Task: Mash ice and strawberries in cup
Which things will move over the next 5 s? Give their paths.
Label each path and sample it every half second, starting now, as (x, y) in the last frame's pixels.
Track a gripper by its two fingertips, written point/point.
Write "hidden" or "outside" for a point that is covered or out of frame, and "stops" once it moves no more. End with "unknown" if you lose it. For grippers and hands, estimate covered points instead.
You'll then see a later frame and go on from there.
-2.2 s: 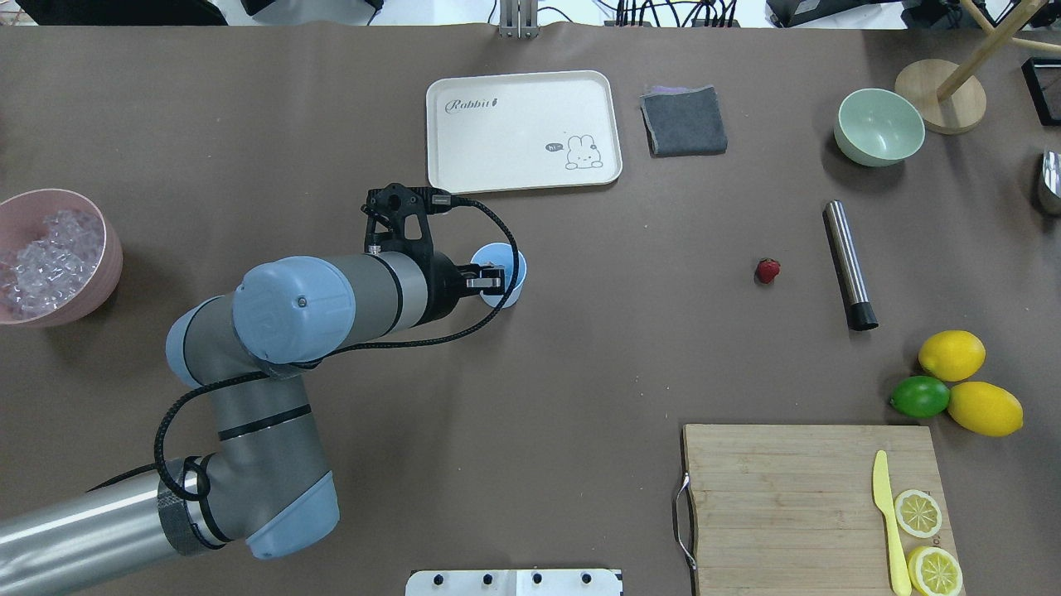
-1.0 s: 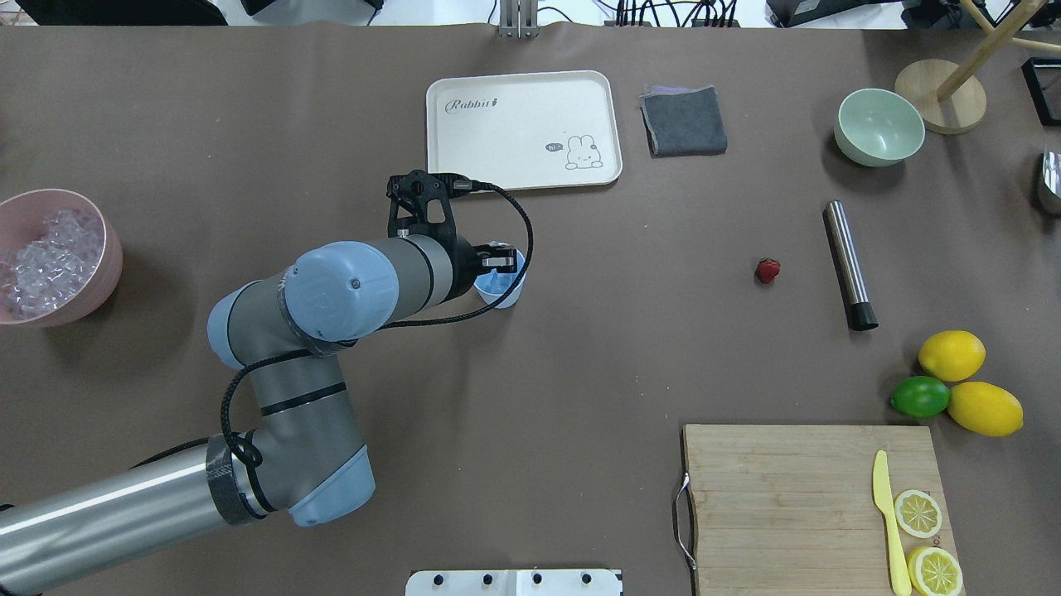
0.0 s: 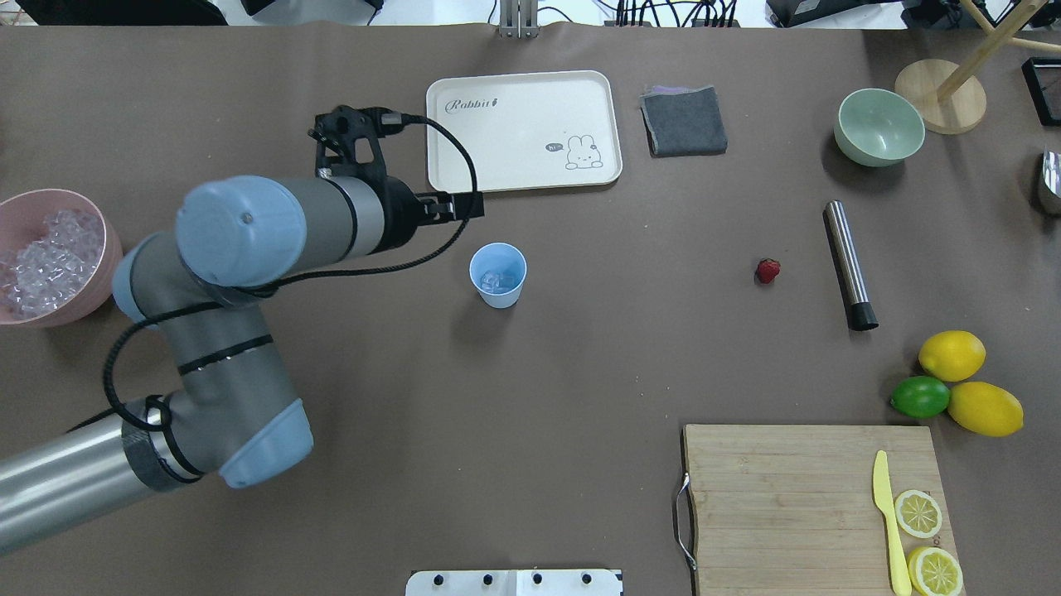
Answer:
red strawberry: (768, 270) (768, 270) (768, 270) (768, 270) (768, 270) (768, 270) (766, 271) (763, 271) (738, 227) (648, 212) (506, 257)
robot's left gripper: (410, 201)/(473, 197) (251, 105)/(315, 102) (142, 84)/(208, 83) (125, 85)/(192, 85) (124, 82)/(191, 82) (124, 81)/(191, 81) (124, 79)/(191, 80) (125, 78)/(192, 78) (127, 77)/(194, 77) (133, 81)/(199, 81) (135, 83)/(201, 84)
robot's right gripper: outside outside (881, 152)/(932, 132) (760, 200)/(813, 185) (753, 248)/(804, 233) (741, 281)/(790, 264) (740, 285)/(785, 269) (750, 280)/(771, 272) (724, 234)/(742, 228) (586, 223)/(607, 219) (501, 251)/(523, 246)

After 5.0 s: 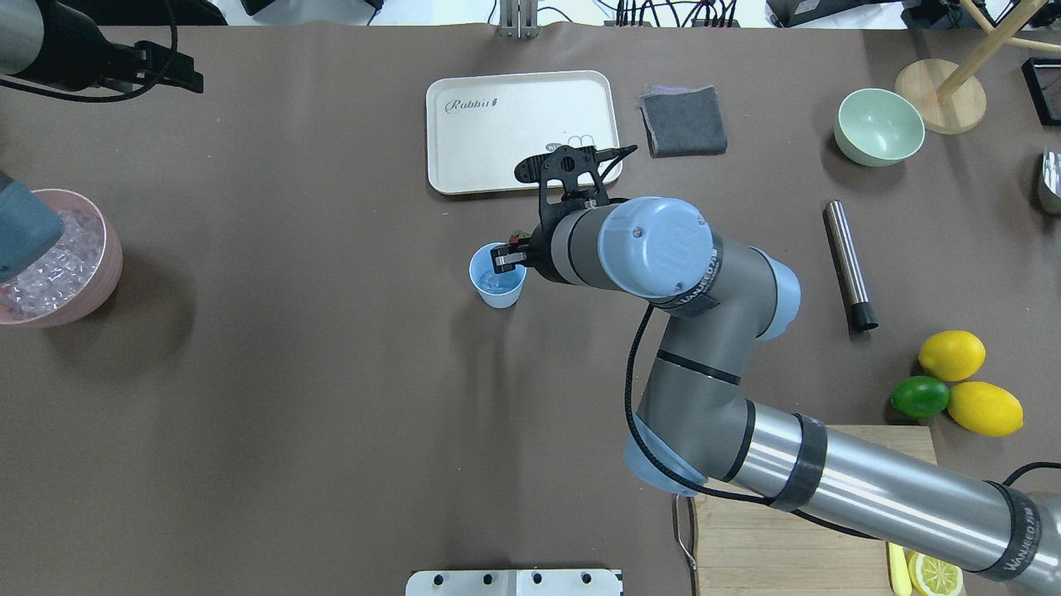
robot's left gripper: (135, 83)/(201, 84) (134, 83)/(200, 84) (137, 81)/(203, 81) (142, 76)/(208, 76) (141, 63)/(209, 63) (132, 61)/(200, 66) (118, 52)/(186, 61) (112, 44)/(180, 54) (115, 44)/(183, 54) stops
robot's right gripper: (504, 251)/(526, 246) (480, 253)/(502, 248) (467, 268)/(519, 255) (510, 235)/(573, 226) (693, 170)/(759, 171) (833, 182)/(899, 182) (820, 202)/(880, 199) (818, 223)/(875, 219) (812, 228)/(868, 222) stops

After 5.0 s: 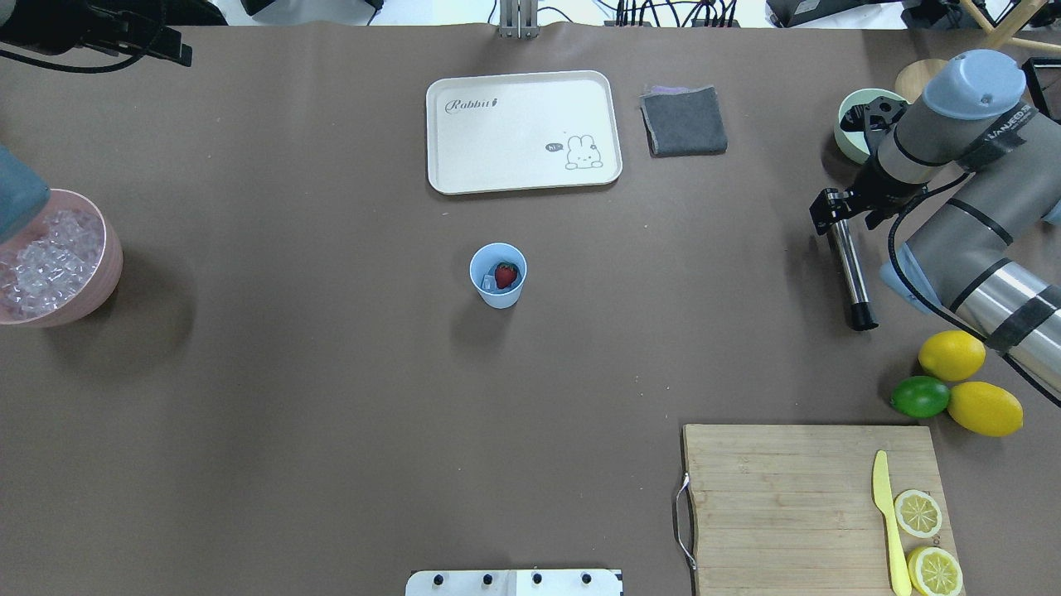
steel muddler with black tip: (850, 265) (852, 265) (849, 235) (825, 197) (769, 159) (695, 148) (601, 155) (515, 165) (488, 192) (499, 153) (516, 141)
robot's left gripper: (121, 46)/(189, 57) (123, 48)/(190, 58) (119, 40)/(186, 51) (22, 18)/(96, 28) outside outside outside outside outside stops
robot's right gripper: (815, 232)/(865, 226) (828, 235)/(845, 233) (824, 202)/(841, 200) (801, 161)/(819, 159) (743, 114)/(761, 110) (663, 104)/(680, 96) (568, 95)/(587, 86) (489, 121)/(510, 113) (469, 150)/(488, 142) (485, 106)/(505, 98) (500, 108)/(521, 98)

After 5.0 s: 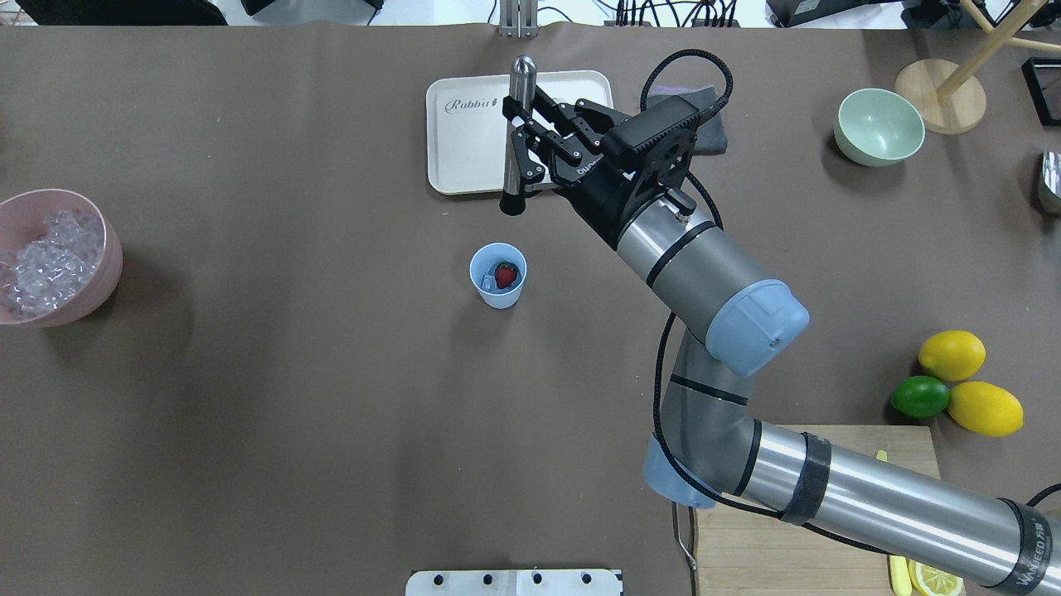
steel muddler with black tip: (517, 137) (503, 184) (497, 205) (494, 221) (493, 239) (494, 246) (479, 230) (483, 229) (489, 231) (495, 232) (484, 205)
robot's right gripper: (501, 105)/(522, 95) (481, 154)/(503, 144) (477, 173)/(498, 162) (473, 191)/(494, 180) (472, 212)/(492, 201) (473, 221)/(493, 211) (450, 197)/(471, 187) (450, 169)/(472, 159) (469, 173)/(490, 163) (477, 200)/(497, 190) (463, 179)/(484, 169)

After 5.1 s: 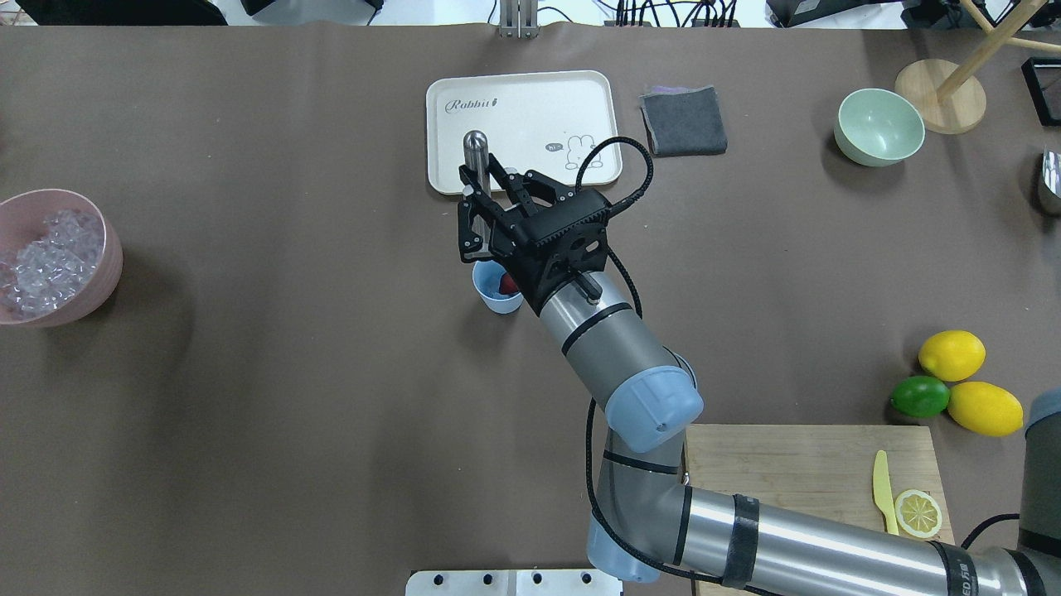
steel muddler with black tip: (481, 199) (500, 133) (594, 108) (696, 88) (780, 107) (837, 180) (864, 227) (857, 244) (851, 262) stops
robot's right gripper: (458, 165)/(480, 156) (471, 98)/(495, 88) (593, 30)/(615, 22) (737, 32)/(757, 26) (797, 91)/(817, 89) (828, 163)/(846, 161) (831, 202)/(849, 200) (822, 230)/(839, 227) (826, 235)/(844, 232) (820, 208)/(874, 205) (901, 153)/(964, 152)

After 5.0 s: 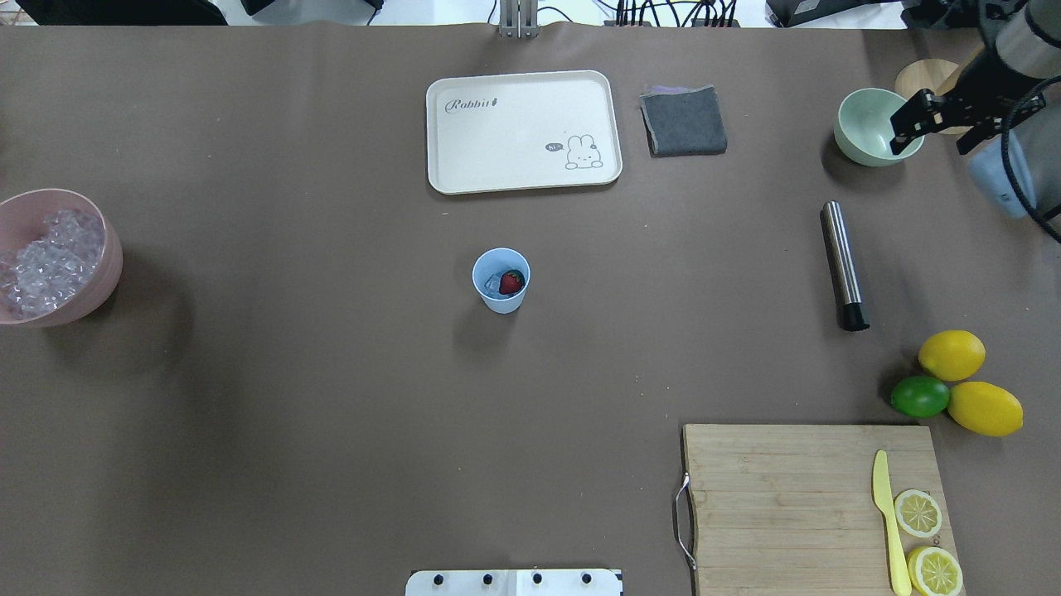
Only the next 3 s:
robot's right gripper: (892, 154)/(955, 153) outside outside outside stops

